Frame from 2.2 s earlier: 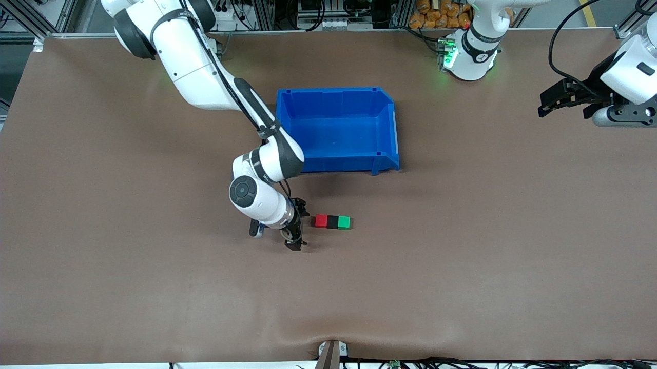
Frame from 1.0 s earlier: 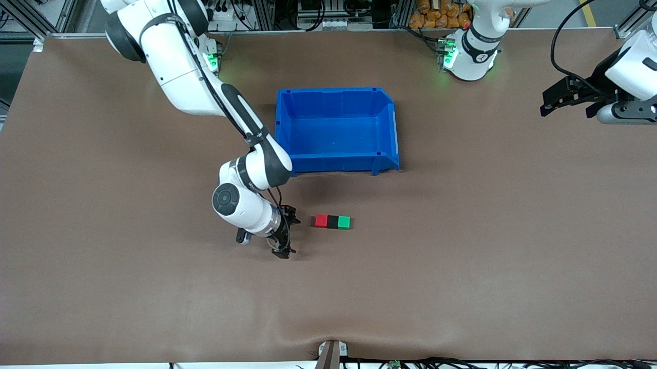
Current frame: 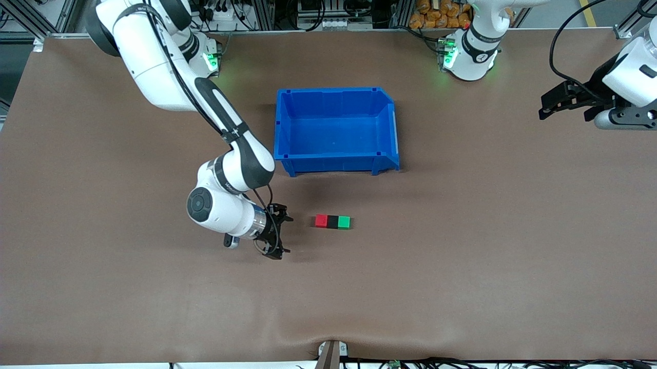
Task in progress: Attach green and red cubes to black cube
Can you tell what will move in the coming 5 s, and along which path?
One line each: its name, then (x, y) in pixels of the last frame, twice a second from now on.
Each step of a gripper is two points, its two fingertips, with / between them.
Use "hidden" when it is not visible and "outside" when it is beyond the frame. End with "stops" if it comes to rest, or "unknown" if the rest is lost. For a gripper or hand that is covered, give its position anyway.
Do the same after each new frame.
left gripper: (289, 251)/(294, 219) (275, 245)/(274, 214) (263, 241)/(258, 209) (251, 240)/(244, 208) (239, 237)/(229, 206) (229, 232)/(215, 202) (218, 227)/(200, 200) (206, 220)/(186, 198) (193, 215)/(174, 197) (180, 210)/(160, 196) (168, 206)/(151, 196)
right gripper: (540, 119)/(539, 112) (543, 118)/(542, 111) (546, 116)/(545, 108) (555, 111)/(553, 104) (550, 108)/(548, 100) (531, 104)/(530, 97) (525, 113)/(525, 105) (530, 115)/(530, 108) (543, 116)/(542, 109) stops

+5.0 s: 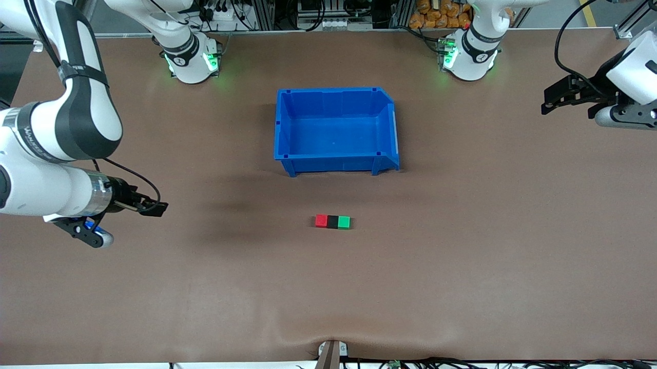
left gripper: (167, 206)/(151, 196) (153, 202)/(140, 195) (141, 197)/(132, 193) (128, 189)/(124, 186) (118, 179)/(117, 176) (109, 175)/(109, 172) (95, 169)/(97, 165) (81, 162)/(83, 157) (76, 154)/(78, 149) (77, 145)/(79, 140) (76, 138)/(78, 133)
right gripper: (542, 114)/(542, 107) (543, 114)/(543, 107) (547, 114)/(546, 107) (560, 113)/(558, 106) (566, 113)/(564, 106) (566, 115)/(565, 108) (560, 117)/(558, 110) (557, 119)/(555, 111) (550, 120)/(548, 113) stops

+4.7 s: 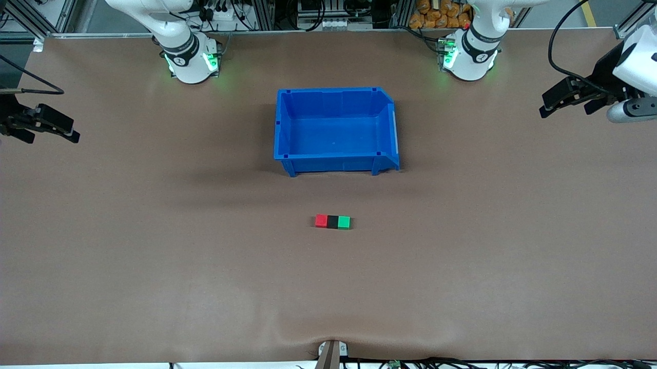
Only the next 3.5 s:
right gripper: (542, 117)/(540, 110) (551, 119)/(549, 112) (552, 128)/(550, 121) (552, 137)/(550, 130) stops

